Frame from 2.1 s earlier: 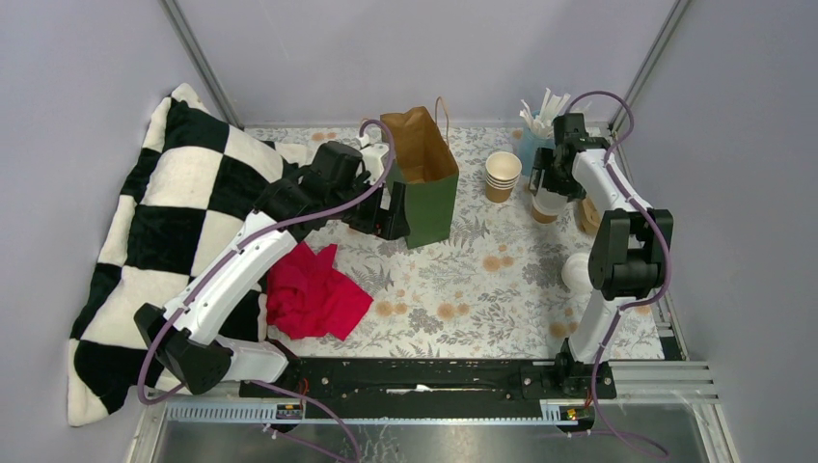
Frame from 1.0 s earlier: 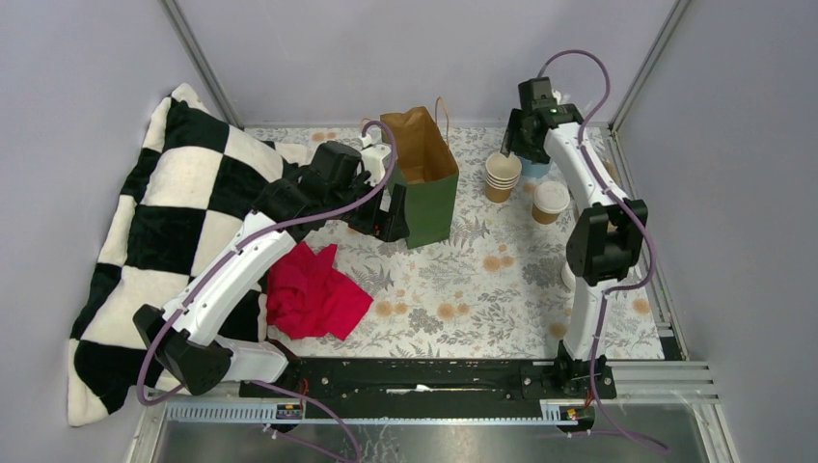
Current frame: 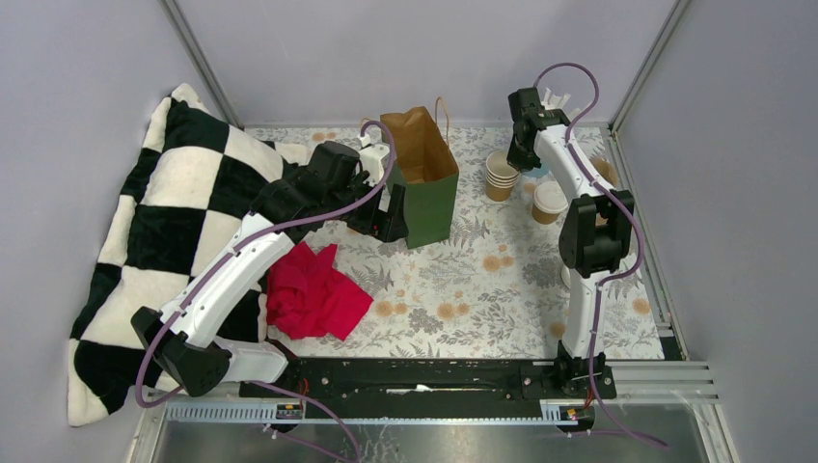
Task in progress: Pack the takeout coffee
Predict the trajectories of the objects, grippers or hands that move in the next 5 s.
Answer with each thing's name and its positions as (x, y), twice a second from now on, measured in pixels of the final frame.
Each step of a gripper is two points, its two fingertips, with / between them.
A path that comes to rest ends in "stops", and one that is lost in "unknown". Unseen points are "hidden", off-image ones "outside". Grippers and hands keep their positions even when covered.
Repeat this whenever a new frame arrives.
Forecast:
brown paper cup: (501, 171) (500, 170) (499, 166) (509, 183) (493, 230) (470, 270) (463, 287) stops
robot's right gripper: (520, 169)/(521, 169) (518, 169)/(518, 169) (517, 165)/(517, 165) (530, 161)/(530, 161) (490, 275)/(490, 275) (481, 275)/(481, 275) (476, 264)/(496, 262) (558, 240)/(575, 250) (564, 257)/(572, 261) stops

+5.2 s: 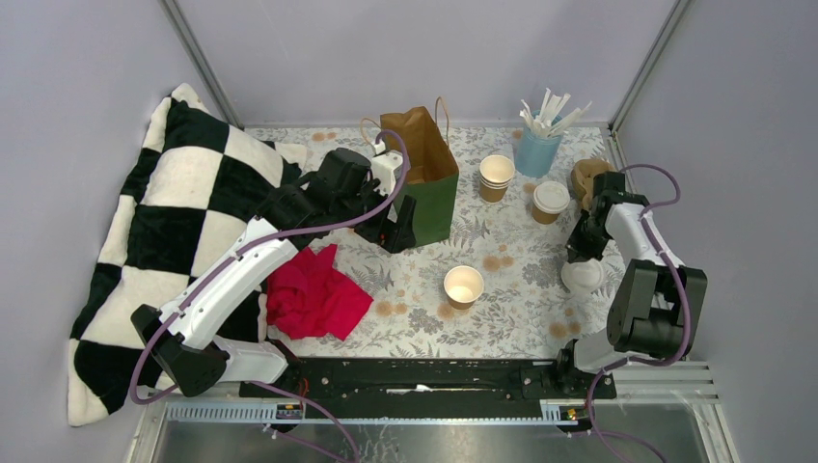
robot's left gripper: (386, 225)/(415, 242) (386, 225)/(415, 242) (389, 234)/(418, 253) (390, 258)/(417, 281) stops
robot's right gripper: (570, 260)/(570, 260) (572, 256)/(572, 256) (569, 259)/(577, 262) (578, 253)/(590, 261) (576, 246)/(583, 254) (579, 249)/(581, 252) (580, 256)/(580, 256) (584, 259)/(584, 259) (580, 262)/(581, 263) (583, 249)/(607, 268) (613, 259)/(630, 292)

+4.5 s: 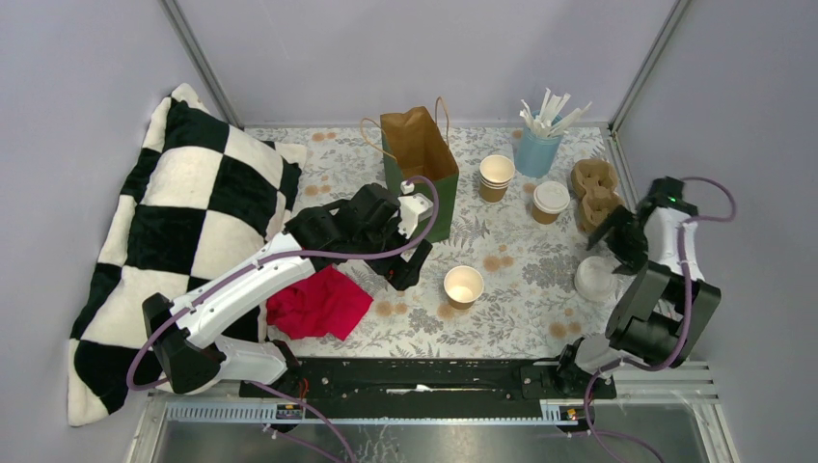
white cup lid: (596, 276) (596, 276) (591, 283) (567, 271) (565, 271) stops
stack of white lids: (594, 280) (594, 280) (589, 284) (565, 274) stops
robot's right gripper: (589, 249)/(613, 270) (613, 259)/(629, 291) (595, 261)/(606, 294) (572, 253)/(584, 286) (587, 262)/(598, 270) (584, 277)/(587, 278) (581, 277)/(586, 278) stops

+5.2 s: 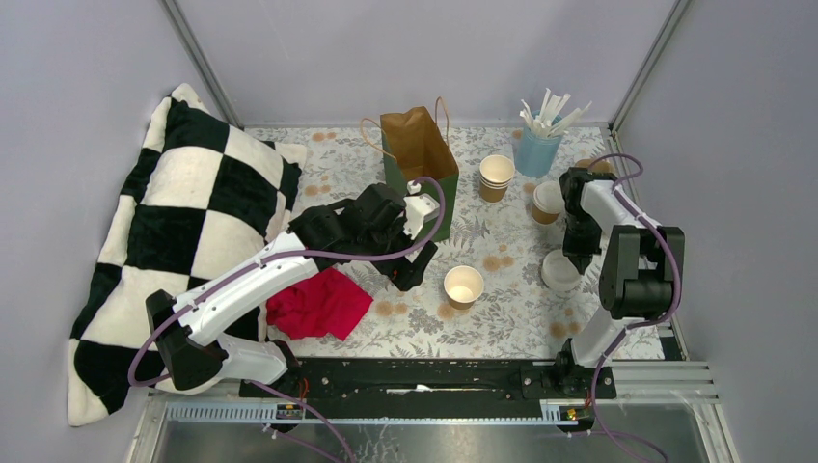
white cup lid: (561, 267) (562, 269) (564, 270) (565, 273) (556, 261) (545, 246) (533, 232) (481, 240) (466, 244) (464, 244) (453, 231)
robot's left gripper: (393, 254)/(421, 281) (393, 253)/(420, 281) (394, 253)/(421, 280) (394, 251)/(421, 279) (395, 252)/(422, 279) (396, 249)/(424, 277) (401, 232)/(432, 255) (422, 226)/(453, 229) (445, 243)/(458, 244) (443, 241)/(444, 241) (440, 236)/(440, 236)
robot's right gripper: (583, 273)/(583, 273) (585, 274)/(585, 274) (585, 271)/(585, 271) (586, 280)/(586, 280) (580, 281)/(580, 281) (583, 274)/(583, 274) (562, 244)/(562, 244) (491, 245)/(491, 245) (485, 246)/(485, 246) (484, 247)/(484, 247) (470, 238)/(493, 236)

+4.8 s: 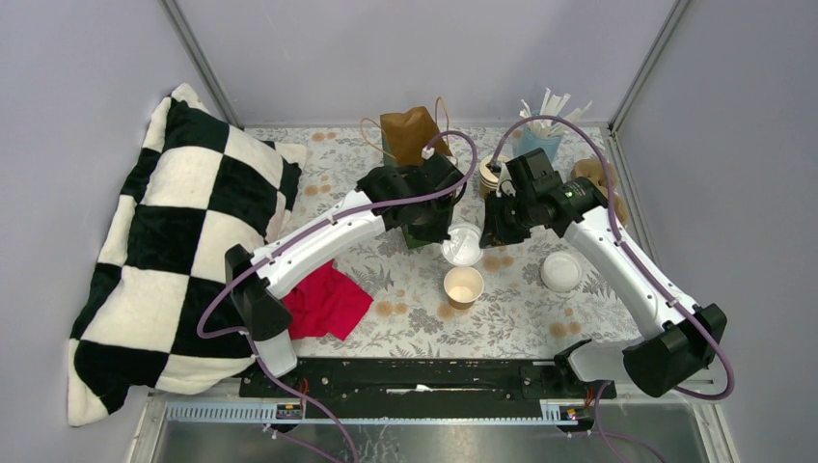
white cup lid: (463, 244) (434, 203) (419, 186) (420, 184) (424, 184) (425, 185) (423, 186) (420, 187) (419, 186) (419, 185) (412, 186)
robot's left gripper: (441, 239)/(441, 239) (414, 211)/(414, 211) (423, 183)/(423, 183) stops
robot's right gripper: (480, 245)/(485, 244) (469, 198)/(502, 191) (432, 181)/(441, 178) (433, 179)/(434, 176) (423, 187)/(425, 184) stops

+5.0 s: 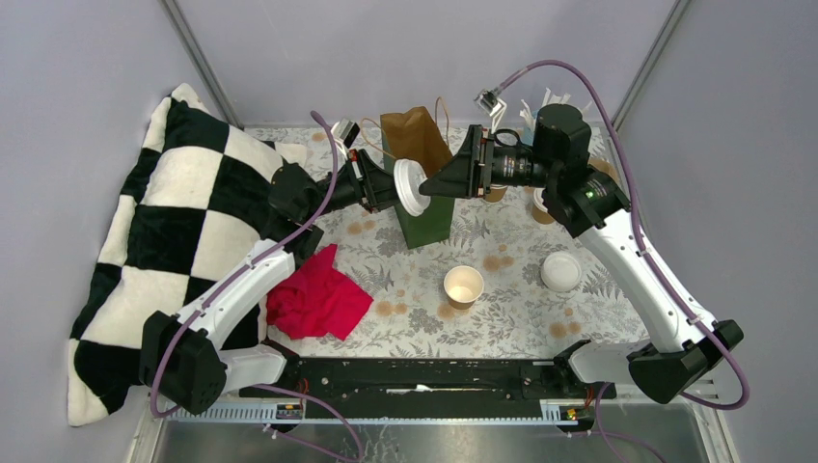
robot's left gripper: (421, 186)/(421, 186) (420, 186)/(420, 186) (419, 186)/(419, 186) (417, 186)/(417, 186) (417, 186)/(417, 186) (416, 183)/(416, 183) (415, 181)/(415, 181) (415, 182)/(415, 182) (409, 179)/(409, 179) stops
robot's right gripper: (419, 188)/(427, 188) (417, 187)/(429, 187) (417, 181)/(428, 184) (416, 178)/(425, 182) (415, 177)/(424, 181) (414, 177)/(424, 182) (416, 177)/(423, 181) (418, 179)/(422, 181) (427, 185)/(436, 182) (417, 177)/(424, 181) (411, 171)/(416, 176)

